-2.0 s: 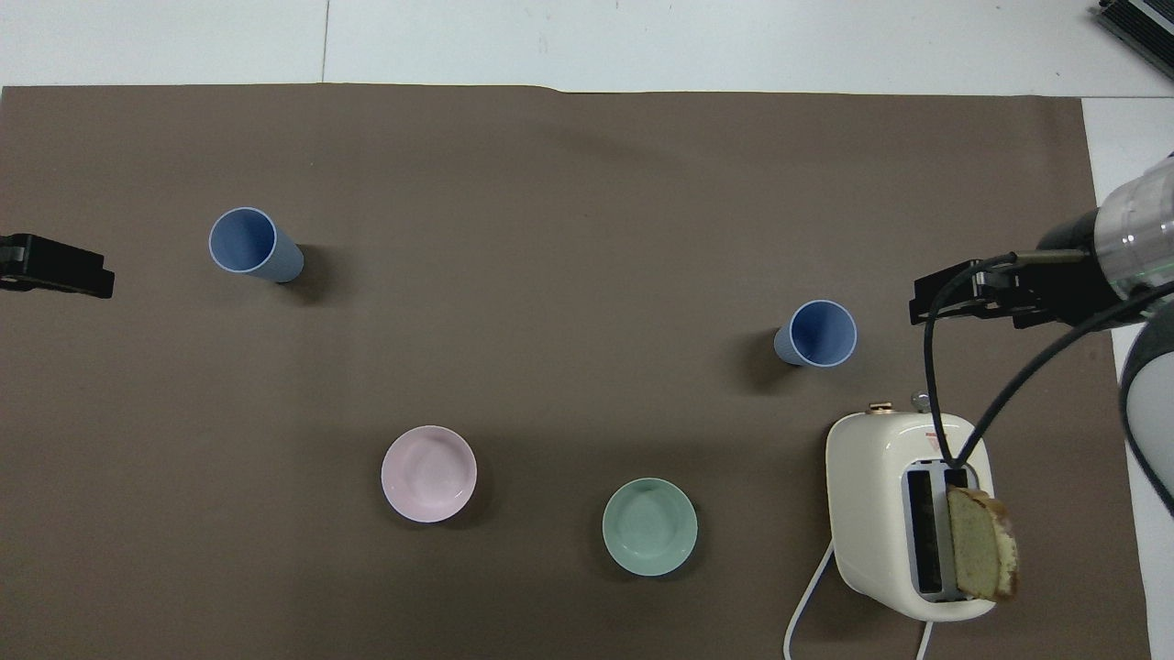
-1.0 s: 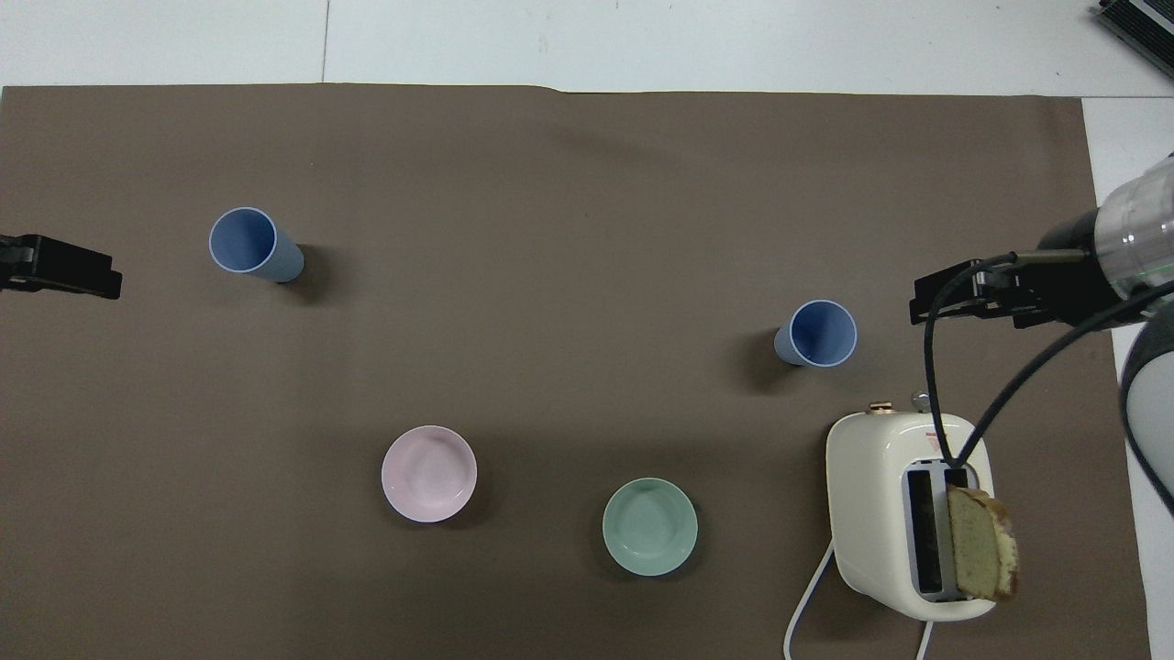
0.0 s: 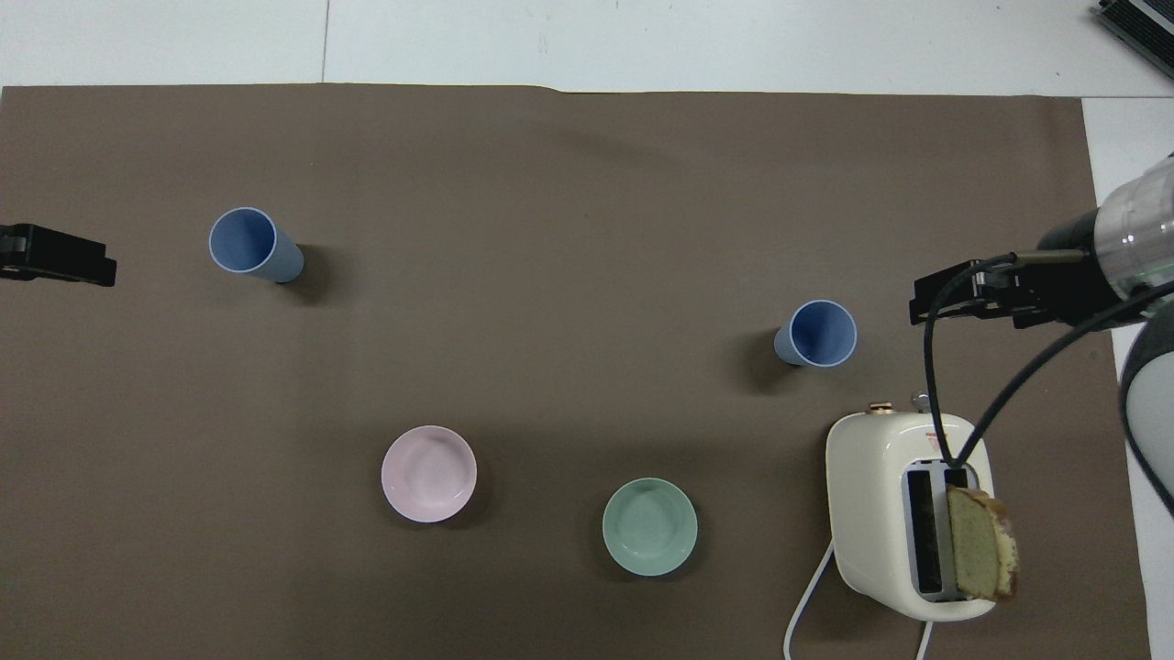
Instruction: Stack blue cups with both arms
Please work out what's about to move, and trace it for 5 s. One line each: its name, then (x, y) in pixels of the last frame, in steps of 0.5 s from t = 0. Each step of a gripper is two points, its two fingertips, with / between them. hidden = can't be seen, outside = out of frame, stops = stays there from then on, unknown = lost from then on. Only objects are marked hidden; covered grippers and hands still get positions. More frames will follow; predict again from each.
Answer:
blue cup: (255, 246) (255, 246) (255, 246) (255, 246) (255, 246) (255, 246) (255, 246) (262, 250) (352, 255) (476, 293) (529, 317)
robot's left gripper: (103, 271)/outside (101, 267)/outside (100, 266)/outside (101, 266)/outside (149, 230)/(48, 226) (200, 199)/(117, 198) (236, 226)/(169, 224) (225, 250)/(218, 250) (295, 246)/(291, 245) (457, 292)/(453, 292) (513, 321)/(505, 320)

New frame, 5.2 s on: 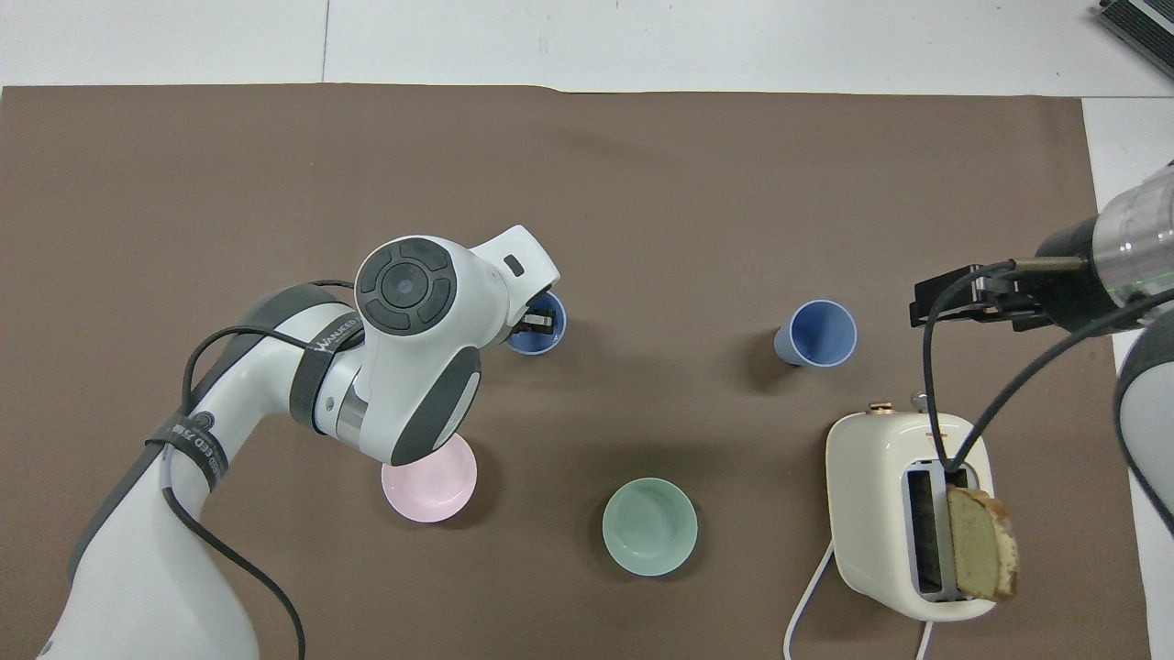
blue cup: (816, 335) (816, 335) (816, 335) (816, 335) (816, 335) (801, 317) (750, 283) (680, 249) (569, 267) (530, 300) (530, 313)
robot's left gripper: (521, 320)/(495, 317) (457, 292)/(381, 289) (256, 271)/(166, 266) (132, 277)/(26, 270) (134, 305)/(28, 297) stops
robot's right gripper: (1015, 319)/(919, 315) (1001, 308)/(909, 303) (938, 298)/(859, 297) (912, 319)/(842, 317) (877, 325)/(826, 324) (842, 318)/(840, 318) (819, 281)/(816, 282) (716, 252)/(713, 252) (614, 270)/(610, 270) (577, 294)/(574, 294) (578, 288)/(563, 287)

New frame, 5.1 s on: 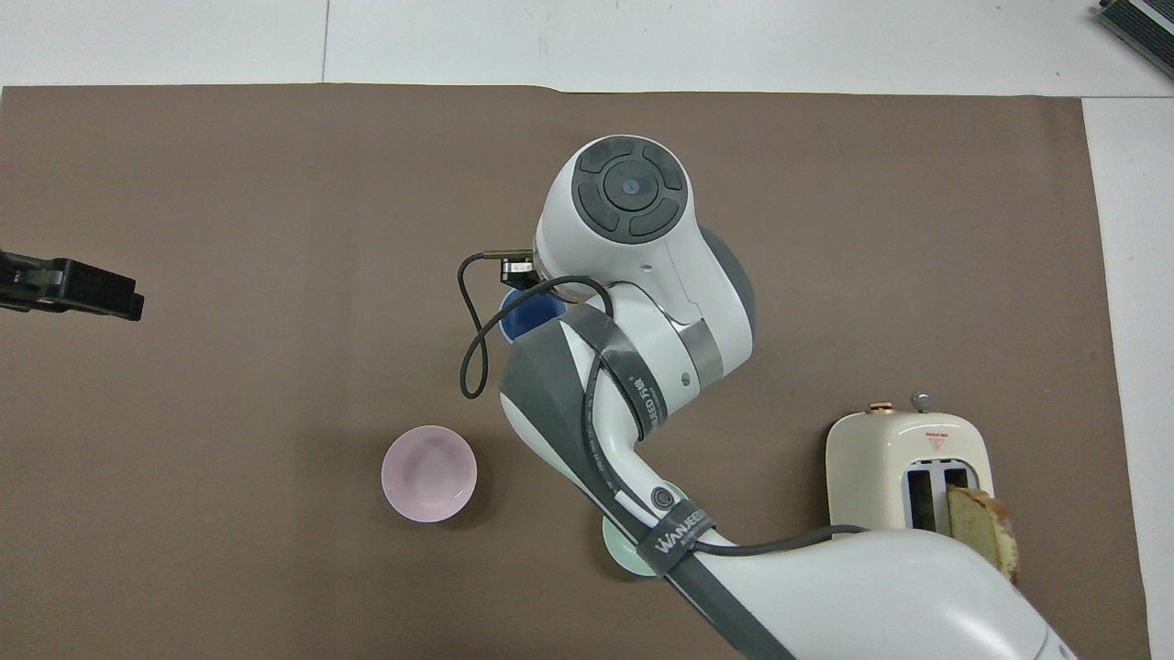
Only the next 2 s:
robot's right gripper: (581, 282)/(555, 281) (686, 264)/(607, 258) (945, 253)/(843, 252) (1055, 245)/(955, 246) (1044, 270)/(945, 271)

